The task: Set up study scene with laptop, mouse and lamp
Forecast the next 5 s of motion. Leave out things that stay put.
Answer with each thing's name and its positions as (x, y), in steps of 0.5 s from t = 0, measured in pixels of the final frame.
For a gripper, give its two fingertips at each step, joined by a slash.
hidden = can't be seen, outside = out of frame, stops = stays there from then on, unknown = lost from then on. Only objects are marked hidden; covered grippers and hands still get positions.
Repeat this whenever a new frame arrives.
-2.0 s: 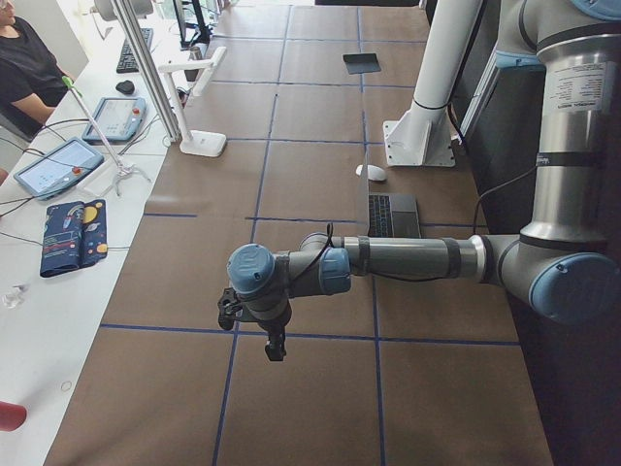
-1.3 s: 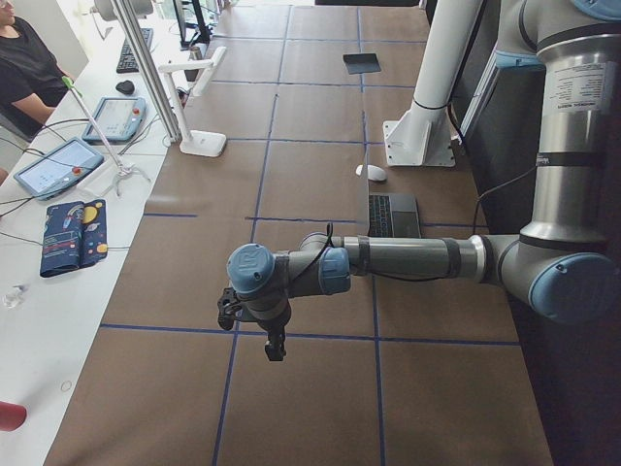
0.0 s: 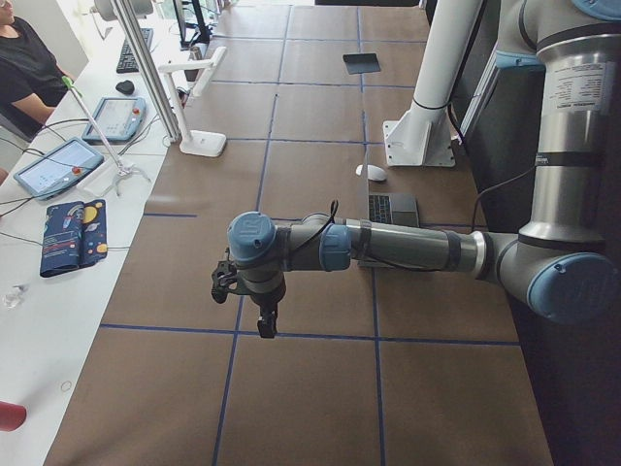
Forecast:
robot's left gripper: (273, 331)/(278, 296) (283, 284)/(281, 251) (316, 227)/(301, 200) (335, 205)/(310, 186) (357, 192)/(328, 181) (363, 189)/(333, 183) (369, 189)/(340, 185) (378, 191)/(349, 188) (385, 193)/(356, 191) (387, 193)/(360, 192) (375, 195)/(370, 195)

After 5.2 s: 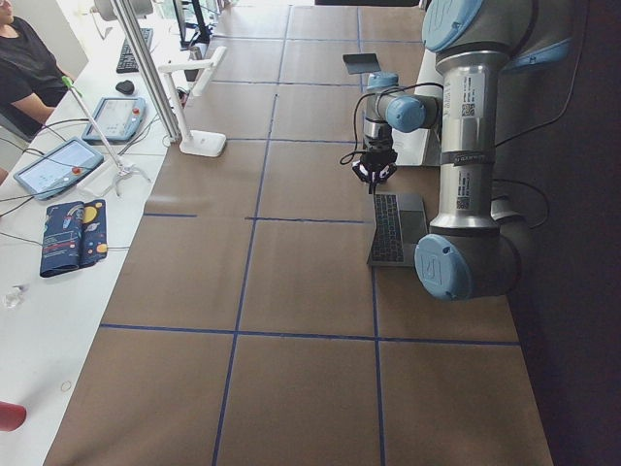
grey laptop: (395, 221) (365, 220) (335, 218) (311, 210) (302, 188) (293, 167) (285, 149) (283, 142) stops
robot's left gripper: (372, 194)/(370, 194) (355, 193)/(354, 193) (325, 191)/(323, 191) (283, 177)/(282, 177) (266, 152)/(264, 152) (264, 131)/(263, 131) (265, 116)/(263, 115) (263, 110)/(262, 110) (265, 109)/(263, 109) (272, 110)/(258, 108) (280, 103)/(256, 97)

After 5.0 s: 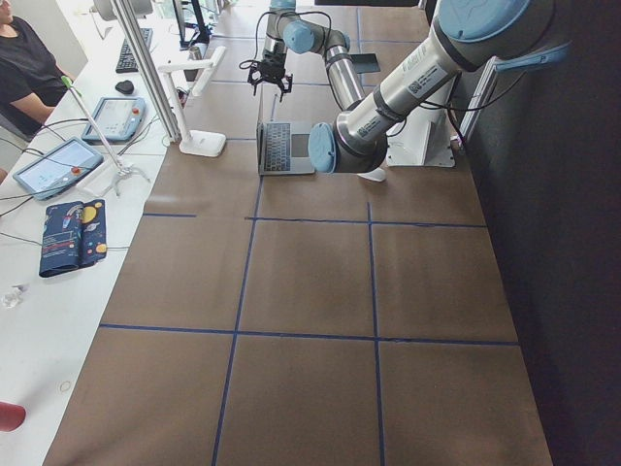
robot's left gripper: (280, 103)/(257, 97) (293, 110)/(271, 101) (312, 124)/(295, 109) (320, 129)/(304, 113) (337, 138)/(323, 121) (355, 143)/(345, 125) (362, 144)/(354, 126) stops
robot's right gripper: outside outside outside (317, 11)/(320, 5) (329, 31)/(332, 25) (337, 46)/(339, 38) (349, 52)/(350, 43) (357, 56)/(357, 46) (360, 58)/(360, 48) (360, 56)/(360, 53) (360, 54)/(360, 54)

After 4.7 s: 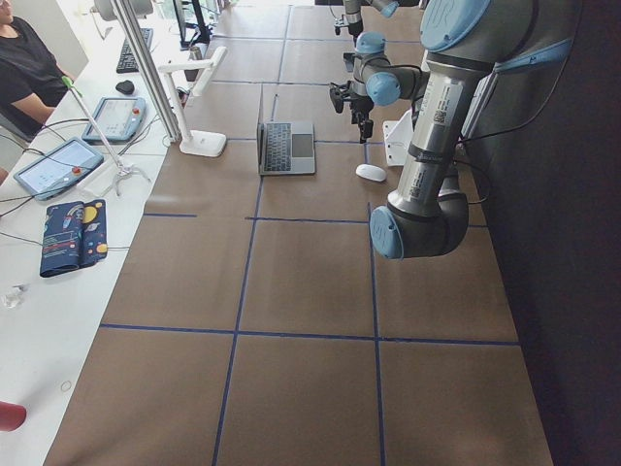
black mouse pad: (361, 62) (350, 66) (339, 70) (325, 80) (310, 93) (298, 103) (293, 105) stops
robot's left gripper: (362, 143)/(355, 125) (362, 142)/(355, 125) (362, 142)/(354, 124) (361, 143)/(354, 125) (361, 143)/(353, 126) (360, 143)/(352, 126) (359, 143)/(351, 126) (359, 144)/(351, 127) (358, 148)/(354, 130) (358, 163)/(359, 145) (363, 175)/(365, 156)
robot's right gripper: (360, 55)/(360, 54) (358, 55)/(358, 55) (341, 61)/(341, 60) (327, 69)/(327, 69) (312, 83)/(312, 83) (298, 94)/(298, 94) (296, 95)/(296, 95) (295, 94)/(293, 93) (289, 81)/(287, 77) (282, 67)/(282, 62) (284, 47)/(283, 39)

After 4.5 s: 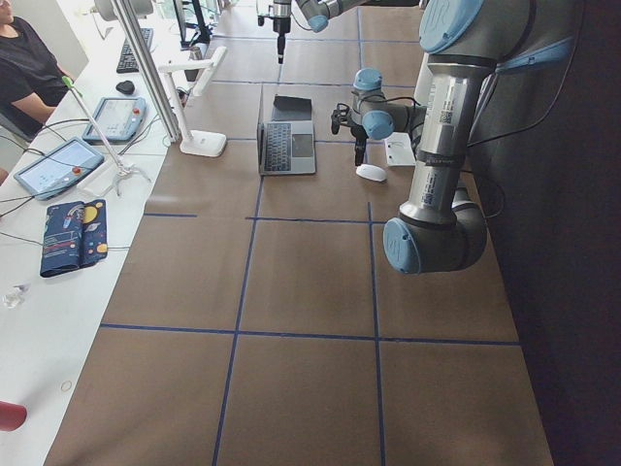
white computer mouse: (371, 173) (371, 173) (371, 173) (371, 173) (371, 173) (369, 172) (357, 158) (343, 142) (329, 123) (314, 104) (302, 92)
robot's left gripper: (358, 165)/(360, 146) (364, 175)/(366, 157) (376, 180)/(378, 163) (376, 180)/(378, 163) (373, 182)/(375, 165) (371, 180)/(372, 169) (364, 173)/(365, 162) (344, 149)/(345, 138) (327, 123)/(328, 112) (311, 98)/(312, 87) (303, 100)/(303, 90)
robot's right gripper: (281, 65)/(282, 60) (284, 44)/(283, 36) (287, 26)/(285, 17) (288, 25)/(287, 16) (289, 25)/(287, 16) (289, 25)/(287, 16) (289, 25)/(287, 16) (290, 25)/(289, 16) (297, 22)/(294, 13) stops

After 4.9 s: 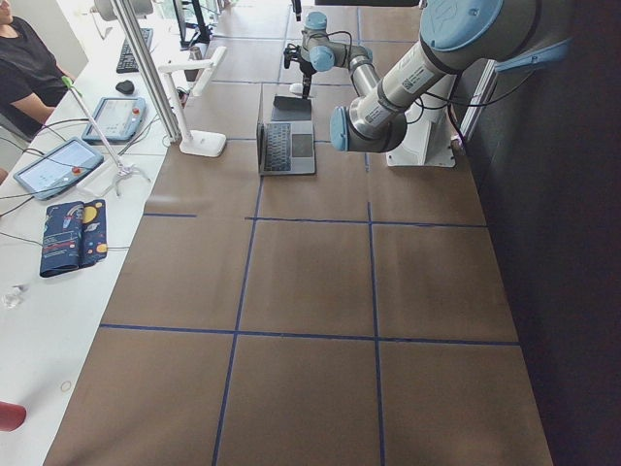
white computer mouse: (303, 90) (298, 97) (293, 103) (292, 108) stops
robot's left gripper: (305, 99)/(306, 89) (297, 106)/(298, 96) (294, 114)/(294, 104) (293, 114)/(294, 103) (292, 113)/(293, 97) (294, 111)/(294, 95) (310, 123)/(309, 106) (319, 143)/(319, 125) (319, 170)/(321, 151) (312, 199)/(315, 178) (305, 237)/(309, 212)
robot's right gripper: (300, 21)/(296, 12) (300, 22)/(297, 13) (299, 22)/(296, 13) (299, 22)/(296, 13) (299, 22)/(296, 13) (298, 21)/(295, 11) (298, 20)/(295, 10) (299, 16)/(297, 6) (308, 7)/outside (313, 4)/outside (314, 1)/outside

